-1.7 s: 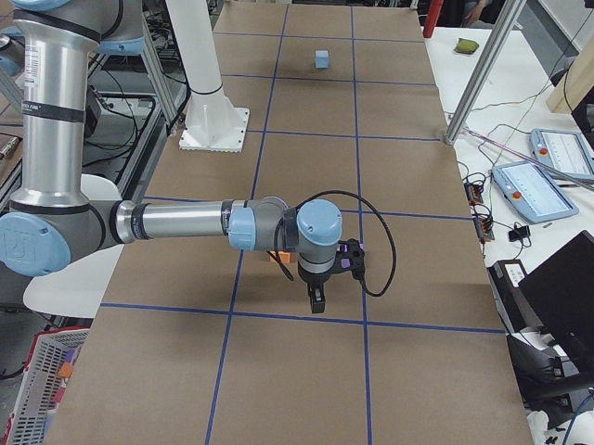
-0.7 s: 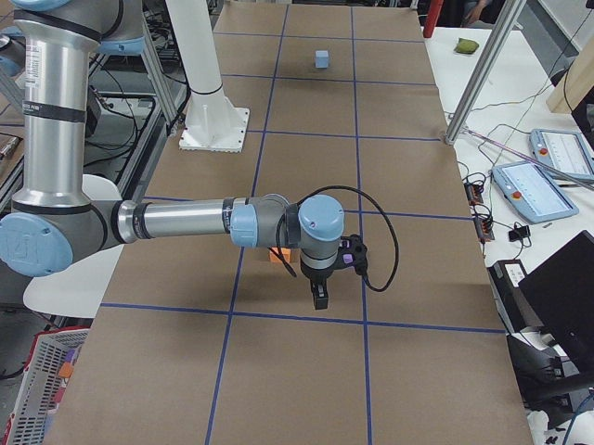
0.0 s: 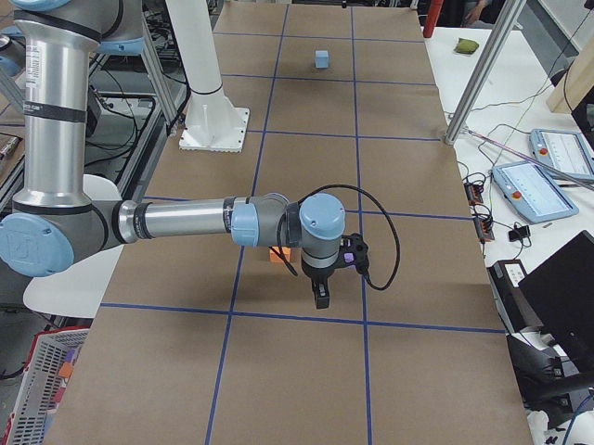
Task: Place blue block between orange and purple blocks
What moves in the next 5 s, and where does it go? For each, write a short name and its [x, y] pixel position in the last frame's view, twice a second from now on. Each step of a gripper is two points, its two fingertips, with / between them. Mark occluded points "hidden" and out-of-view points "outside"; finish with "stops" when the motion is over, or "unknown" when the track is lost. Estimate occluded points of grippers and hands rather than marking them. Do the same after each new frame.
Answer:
light blue block: [321, 59] [321, 59] [321, 59] [321, 59] [321, 59] [321, 59] [327, 63] [333, 67] [334, 100] [334, 121] hidden
robot's left gripper: [345, 8]/[344, 15] [335, 33]/[337, 41] [328, 47]/[329, 56] [324, 51]/[324, 61] [320, 57]/[320, 67] [319, 61]/[319, 67] [321, 58]/[321, 64] [331, 78]/[331, 84] [332, 111]/[332, 118] [329, 124]/[329, 132] [325, 124]/[323, 137]
robot's right gripper: [314, 270]/[320, 302] [315, 268]/[321, 300] [314, 268]/[320, 300] [314, 268]/[320, 300] [314, 269]/[319, 301] [314, 266]/[320, 299] [319, 260]/[327, 292] [320, 266]/[325, 298] [322, 262]/[327, 294] [326, 246]/[329, 278] [334, 235]/[337, 267]

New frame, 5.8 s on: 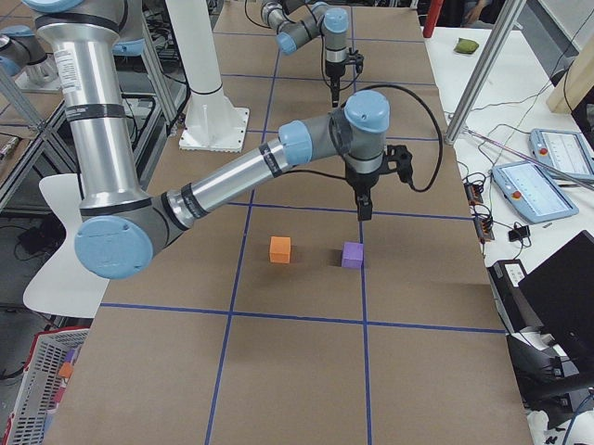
light blue block: hidden hidden [329, 127] [329, 127] [329, 127] [330, 125] [332, 121] [336, 129] [342, 159] [342, 189] [335, 221]
robot's left gripper: [340, 82]/[341, 95] [354, 39]/[353, 51] [357, 10]/[352, 21] outside/[352, 8] stops
robot's right gripper: [362, 161]/[366, 186] [348, 107]/[348, 126] [334, 94]/[336, 108] [330, 104]/[332, 118] [329, 113]/[332, 125] [327, 121]/[330, 133] [327, 125]/[329, 133] [335, 110]/[336, 119] [343, 135]/[345, 147] [337, 196]/[340, 210] [333, 226]/[336, 241]

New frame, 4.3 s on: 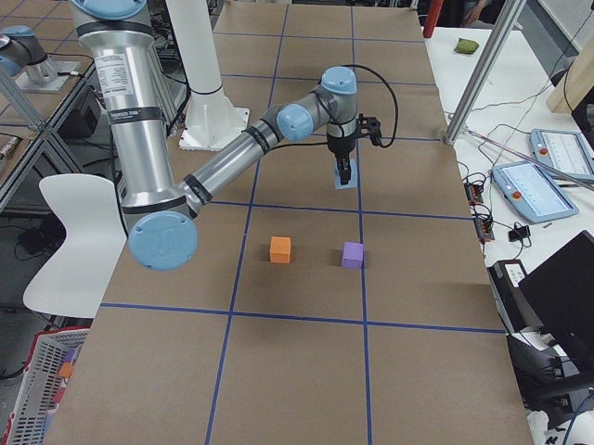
light blue block: [345, 174] [338, 207] [331, 237] [321, 244] [318, 249] [318, 251] [317, 252] [317, 252] hidden hidden hidden
robot's left gripper: outside/[352, 9] outside/[352, 10] outside/[352, 10] [358, 0]/[353, 11] [358, 1]/[353, 11] [358, 1]/[353, 11] [359, 2]/[354, 12] [359, 2]/[354, 12] [358, 0]/[352, 11] outside outside
robot's right gripper: [342, 168]/[345, 181] [335, 218]/[338, 233] [326, 231]/[328, 246] [316, 239]/[317, 254] [316, 244]/[317, 258] [315, 245]/[317, 259] [316, 240]/[318, 263] [322, 231]/[324, 255] [342, 223]/[345, 251] [328, 255]/[335, 288] [310, 275]/[315, 308]

